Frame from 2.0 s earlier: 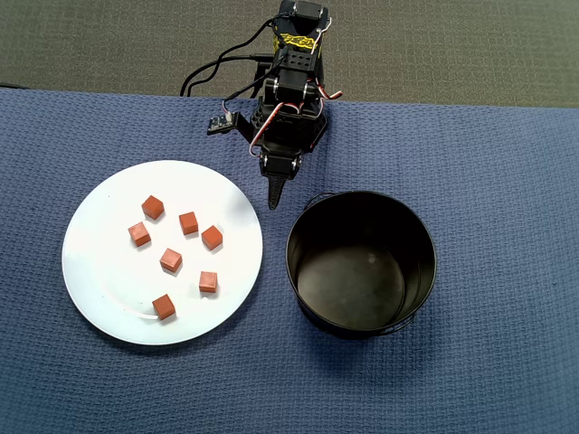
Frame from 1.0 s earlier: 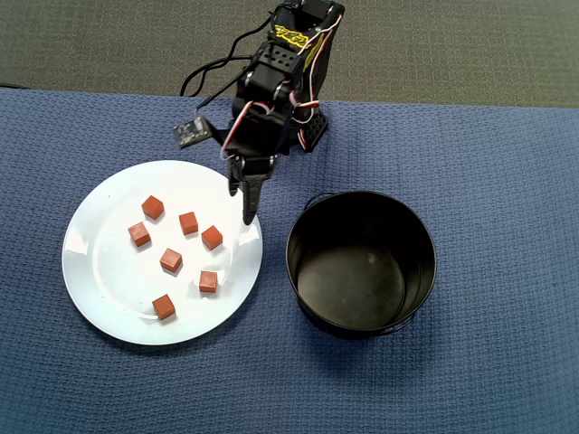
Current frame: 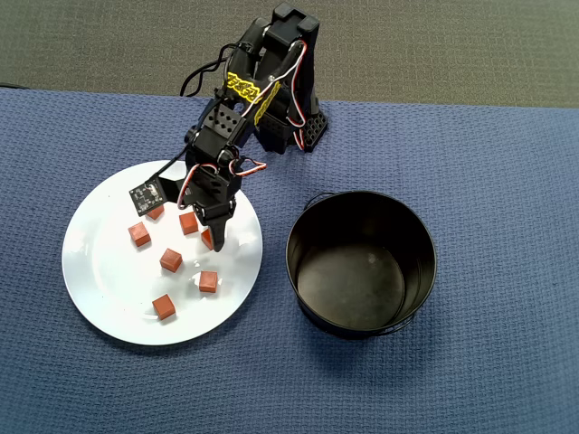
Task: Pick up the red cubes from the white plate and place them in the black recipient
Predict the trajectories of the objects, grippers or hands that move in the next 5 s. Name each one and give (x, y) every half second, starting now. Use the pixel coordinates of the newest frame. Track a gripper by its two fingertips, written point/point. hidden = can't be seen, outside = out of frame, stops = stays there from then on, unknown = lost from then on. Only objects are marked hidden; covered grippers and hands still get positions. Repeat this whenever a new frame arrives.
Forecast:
red cube: (212, 238) (210, 237) (221, 233) (304, 238) (363, 262) (380, 276) stops
red cube: (208, 282) (208, 282) (208, 282) (208, 282) (208, 282) (208, 282) (209, 282) (210, 281) (211, 280) (213, 276) (223, 266)
gripper: (204, 225)/(213, 243) (204, 232)/(206, 235) (201, 222)/(202, 224) (285, 224)/(286, 226) (351, 232)/(372, 254) (198, 250)/(192, 269) (194, 253)/(189, 273) (203, 261)/(201, 276) (207, 270)/(207, 285) (217, 269)/(217, 277) (225, 263)/(225, 266)

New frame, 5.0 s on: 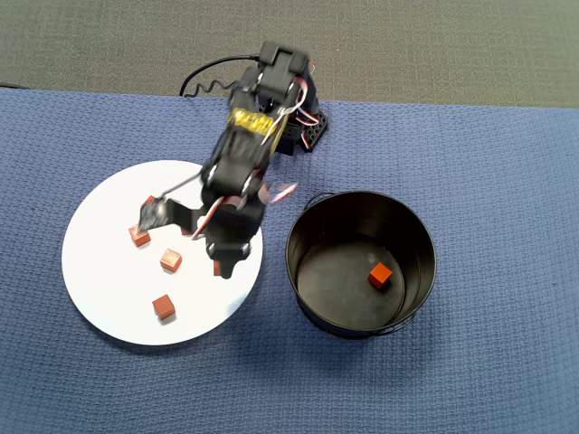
red cube: (380, 276) (380, 276) (394, 299) stops
red cube: (223, 266) (329, 259) (385, 272) (385, 272) (385, 272) (385, 272) (385, 272) (385, 272) (385, 272) (396, 273) (396, 273)
red cube: (164, 307) (164, 307) (164, 307) (164, 307) (164, 307) (164, 307) (156, 302) (207, 268) (336, 239) (369, 259) (369, 259)
gripper: (225, 263)/(225, 266) (331, 251)/(335, 257) (256, 259)/(268, 289) (166, 270)/(182, 296) (162, 287)/(171, 303) (158, 299)/(165, 314) (157, 301)/(158, 304) (177, 264)/(177, 267) (324, 231)/(329, 236) (243, 250)/(253, 274) (177, 237)/(192, 259)

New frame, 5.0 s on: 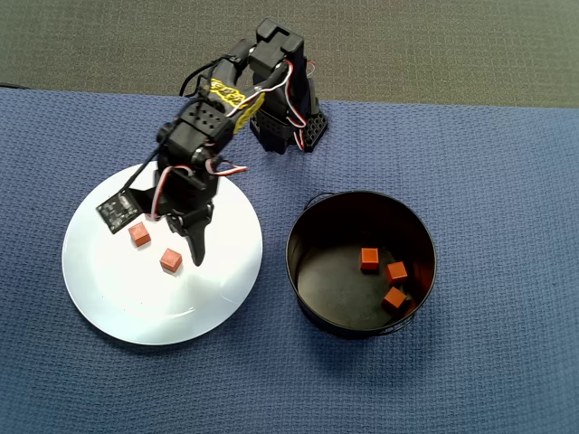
red cube: (171, 260) (171, 260) (171, 260) (171, 260) (171, 260) (178, 266) (200, 272) (292, 258) (355, 283) (368, 293) (368, 294)
gripper: (177, 237)/(192, 259) (160, 244)/(190, 264) (154, 251)/(183, 266) (148, 258)/(176, 272) (155, 262)/(180, 274) (165, 266)/(170, 268) (189, 279)/(192, 281) (283, 266)/(285, 268) (340, 258)/(361, 267) (222, 271)/(233, 284) (116, 229)/(125, 246)

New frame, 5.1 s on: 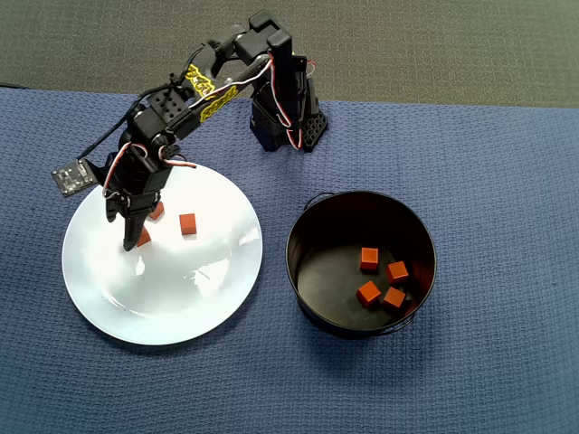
red cube: (139, 234) (139, 234) (139, 235) (169, 238) (255, 250) (348, 264) (370, 276) stops
gripper: (110, 228)/(120, 244) (106, 230)/(116, 246) (132, 237)/(141, 249) (140, 238)/(141, 241) (262, 252)/(264, 254) (323, 241)/(345, 254) (212, 252)/(234, 268) (178, 246)/(193, 263) (152, 214)/(151, 233) (149, 214)/(150, 233) (160, 222)/(161, 240)

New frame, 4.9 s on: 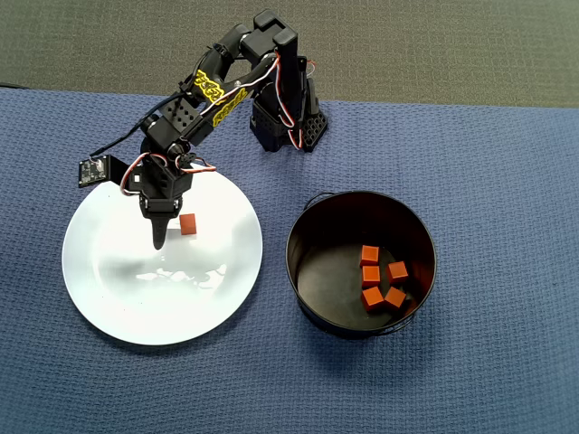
red cube: (187, 224) (187, 224) (187, 224) (188, 223) (216, 229) (262, 241) (312, 255) (352, 273) stops
gripper: (155, 222)/(157, 240) (170, 218)/(172, 236) (177, 217)/(179, 233) (183, 219)/(184, 229) (182, 219)/(183, 222) (208, 237)/(208, 240) (310, 240)/(311, 242) (246, 240)/(264, 261) (135, 214)/(156, 233) stops

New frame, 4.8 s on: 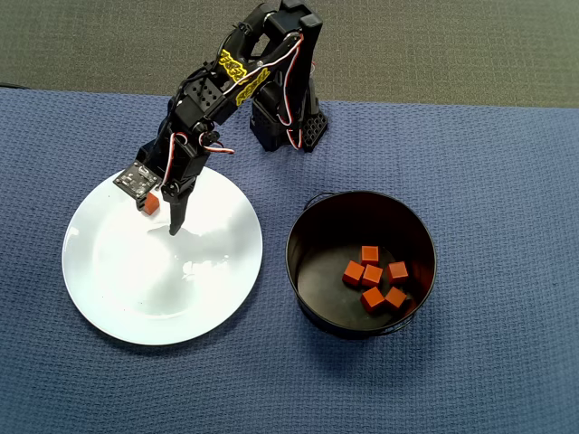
red cube: (148, 203) (148, 203) (148, 203) (146, 201) (152, 201) (220, 222) (288, 242) (340, 280) (356, 320) stops
gripper: (138, 215)/(159, 231) (129, 210)/(148, 227) (123, 202)/(141, 219) (129, 199)/(142, 212) (131, 204)/(133, 206) (158, 215)/(159, 217) (253, 234)/(253, 236) (333, 225)/(341, 241) (257, 215)/(257, 216) (245, 212)/(245, 212) (269, 211)/(269, 211)

